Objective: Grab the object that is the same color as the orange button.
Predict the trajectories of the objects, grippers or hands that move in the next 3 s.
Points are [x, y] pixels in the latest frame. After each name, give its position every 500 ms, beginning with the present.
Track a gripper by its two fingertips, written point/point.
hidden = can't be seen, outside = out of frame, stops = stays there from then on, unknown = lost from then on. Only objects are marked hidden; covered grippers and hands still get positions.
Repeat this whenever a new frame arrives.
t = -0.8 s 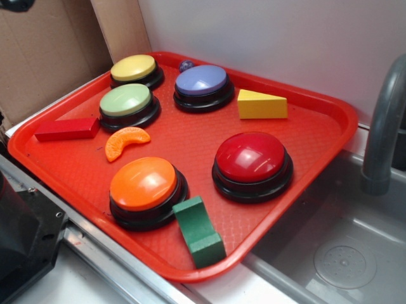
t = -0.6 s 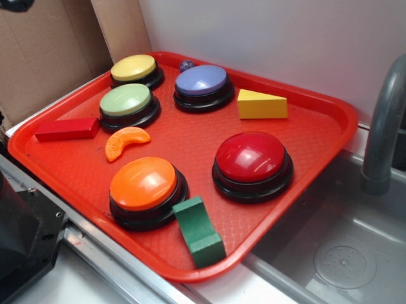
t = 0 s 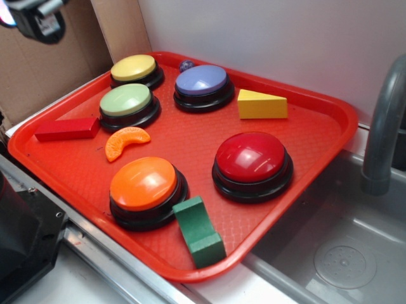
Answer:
robot's right gripper: [24, 30]/[57, 41] [85, 98]/[125, 109] [104, 130]/[145, 137] [97, 140]/[139, 146] [103, 150]/[143, 153] [116, 148]/[140, 150] [118, 149]/[140, 150]

